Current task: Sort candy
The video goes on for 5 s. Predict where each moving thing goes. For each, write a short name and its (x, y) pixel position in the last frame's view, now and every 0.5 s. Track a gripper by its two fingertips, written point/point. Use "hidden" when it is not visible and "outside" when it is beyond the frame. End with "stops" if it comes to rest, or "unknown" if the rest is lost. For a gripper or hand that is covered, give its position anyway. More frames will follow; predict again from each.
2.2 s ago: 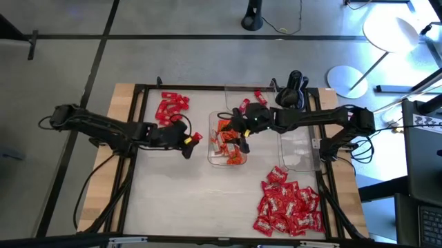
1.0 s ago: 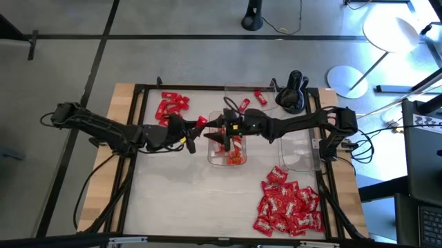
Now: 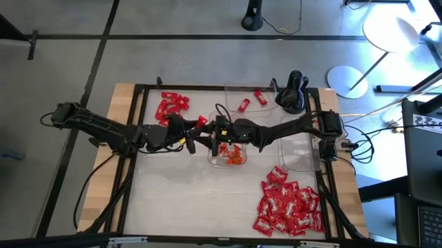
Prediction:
small red wrapped candy: (200, 123) (201, 122) (210, 115) (241, 88) (246, 90) (245, 99) stops
robot's left gripper: (202, 121)/(205, 125) (202, 122)/(205, 126) (195, 113)/(201, 121) (183, 115)/(192, 121) (184, 118)/(192, 122) (184, 118)/(193, 123) (170, 117)/(180, 120) (161, 119)/(171, 120) (164, 130)/(173, 132) (165, 137)/(174, 139) (160, 132)/(169, 133)
robot's right gripper: (193, 136)/(195, 128) (194, 132)/(194, 132) (203, 117)/(203, 117) (243, 88)/(244, 87) (249, 99)/(250, 98) (248, 103)/(250, 99) (242, 104)/(246, 97) (237, 115)/(240, 108) stops

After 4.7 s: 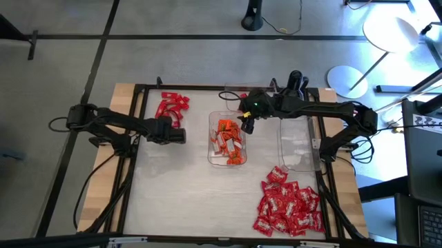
small red wrapped candy: hidden hidden hidden hidden (178, 143) (179, 147) (181, 151) (180, 153) (176, 153) (172, 153) (173, 150)
robot's left gripper: (164, 133)/(174, 134) (161, 133)/(170, 133) (166, 134)/(175, 138) (175, 141)/(183, 145) (162, 138)/(172, 140) (164, 141)/(174, 143) (171, 145)/(180, 146) (174, 148)/(183, 149) (168, 147)/(177, 148) (172, 142)/(180, 146) (171, 143)/(180, 147)

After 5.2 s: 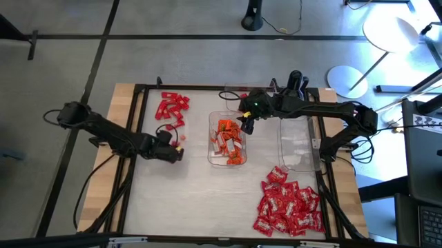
small red wrapped candy: (174, 147) (175, 147) (175, 147) (176, 148) (184, 148) (196, 154) (197, 160) (197, 161) (198, 160) (202, 156) (213, 137)
robot's left gripper: (170, 147)/(179, 150) (169, 148)/(178, 151) (170, 146)/(176, 149) (175, 148)/(180, 150) (184, 146)/(187, 150) (198, 150)/(200, 154) (199, 157)/(200, 161) (199, 157)/(201, 161) (200, 155)/(201, 160) (200, 152)/(201, 157) (194, 136)/(196, 142)
robot's right gripper: (237, 118)/(240, 110) (237, 118)/(240, 110) (237, 118)/(240, 110) (237, 118)/(240, 110) (228, 125)/(229, 117) (211, 153)/(208, 143) (203, 160)/(199, 151) (200, 162)/(197, 155) (199, 160)/(199, 159) (201, 155)/(200, 153) (219, 136)/(219, 134)

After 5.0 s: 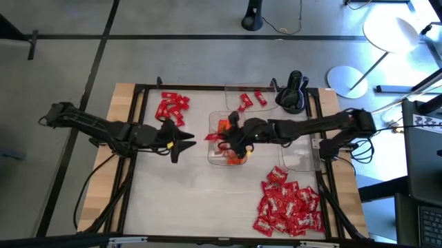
small red wrapped candy: (213, 137) hidden hidden hidden (264, 105) hidden hidden hidden hidden hidden hidden
small red wrapped candy: (175, 125) (175, 125) (175, 125) (175, 125) (175, 125) (175, 125) (175, 125) (175, 125) (177, 124) (180, 124) (185, 123)
robot's left gripper: (194, 136)/(196, 142) (194, 131)/(196, 137) (191, 127)/(196, 135) (189, 130)/(194, 137) (188, 130)/(194, 136) (169, 121)/(178, 125) (170, 119)/(178, 124) (171, 123)/(178, 129) (173, 125)/(177, 129) (177, 124)/(180, 127) (183, 122)/(186, 125)
robot's right gripper: (219, 136)/(219, 134) (229, 138)/(229, 136) (234, 127)/(234, 126) (247, 96)/(247, 94) (251, 89)/(255, 84) (241, 110)/(245, 102) (237, 120)/(240, 111) (237, 122)/(240, 114) stops

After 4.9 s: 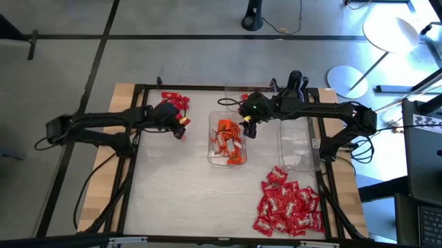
small red wrapped candy: (183, 123) (193, 120) (199, 118) (201, 116) (202, 118) (206, 120) (207, 121) (221, 112) (237, 101) (245, 95) (242, 99)
robot's left gripper: (180, 123)/(184, 126) (194, 118)/(196, 121) (197, 116)/(200, 119) (199, 115)/(202, 118) (200, 117)/(203, 121) (205, 120)/(207, 124) (206, 119)/(208, 123) (203, 119)/(207, 124) (195, 122)/(200, 128) stops
robot's right gripper: (239, 123)/(242, 115) (236, 121)/(238, 112) (228, 118)/(231, 110) (212, 125)/(214, 116) (206, 123)/(208, 116) (204, 120)/(207, 114) (206, 119)/(207, 116) (210, 117)/(211, 116) (242, 91)/(242, 90) (247, 86)/(249, 84) (245, 100)/(251, 93)

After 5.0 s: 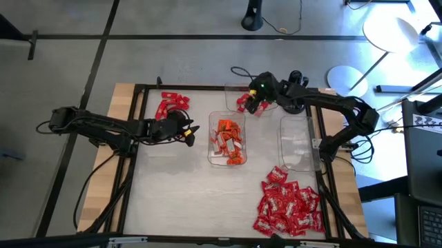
small red wrapped candy: (182, 103) (182, 103) (182, 103) hidden hidden hidden hidden (198, 108) (203, 121) (208, 133) (210, 136)
small red wrapped candy: (181, 101) (181, 101) hidden hidden hidden hidden hidden hidden hidden (192, 109) (192, 109)
robot's left gripper: (194, 121)/(199, 126) (176, 106)/(183, 108) (176, 94)/(183, 95) (180, 103)/(187, 103) (182, 103)/(189, 104) (186, 105)/(191, 106) (191, 106)/(192, 106) (199, 109)/(200, 109) (207, 123)/(208, 124) (209, 137)/(210, 138) (211, 137)/(212, 138)
robot's right gripper: (245, 100)/(251, 93) (233, 116)/(238, 106) (232, 116)/(237, 106) (233, 117)/(238, 107) (234, 117)/(238, 108) (234, 117)/(238, 108) (234, 118)/(239, 109) (234, 119)/(238, 109) (231, 121)/(234, 111) (220, 138)/(222, 126) (215, 146)/(213, 133)

